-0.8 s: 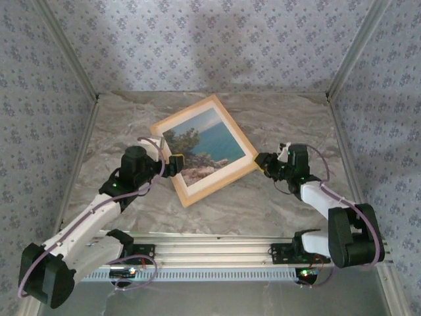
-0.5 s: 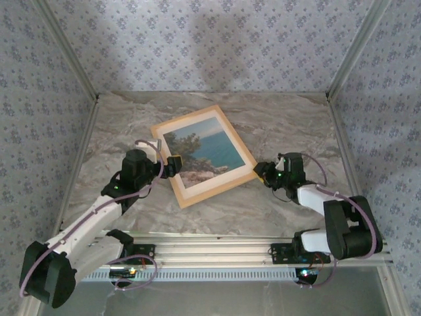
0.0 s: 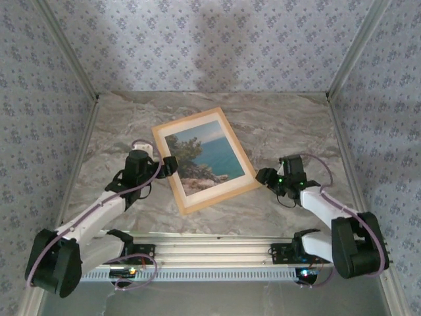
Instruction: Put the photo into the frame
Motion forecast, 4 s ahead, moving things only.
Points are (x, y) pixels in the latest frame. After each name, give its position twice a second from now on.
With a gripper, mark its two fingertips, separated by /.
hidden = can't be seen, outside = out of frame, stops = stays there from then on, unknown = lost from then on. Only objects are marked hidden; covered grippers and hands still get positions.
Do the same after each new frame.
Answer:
wooden picture frame with seascape photo: (203, 157) (203, 157) (203, 157) (211, 161) stops
robot's left gripper: (156, 162)/(174, 159) (158, 169)/(174, 162) (164, 169)/(179, 162) (172, 163)/(185, 157) (167, 154)/(181, 148) (122, 159)/(144, 151) (109, 161)/(132, 155) (119, 155)/(141, 152) (119, 153)/(141, 151)
robot's right gripper: (257, 176)/(266, 183) (243, 158)/(257, 159) (240, 163)/(254, 163) (243, 181)/(256, 182) (249, 180)/(264, 180) (276, 154)/(301, 154) (285, 157)/(308, 160) (279, 155)/(302, 155) (280, 152)/(302, 152)

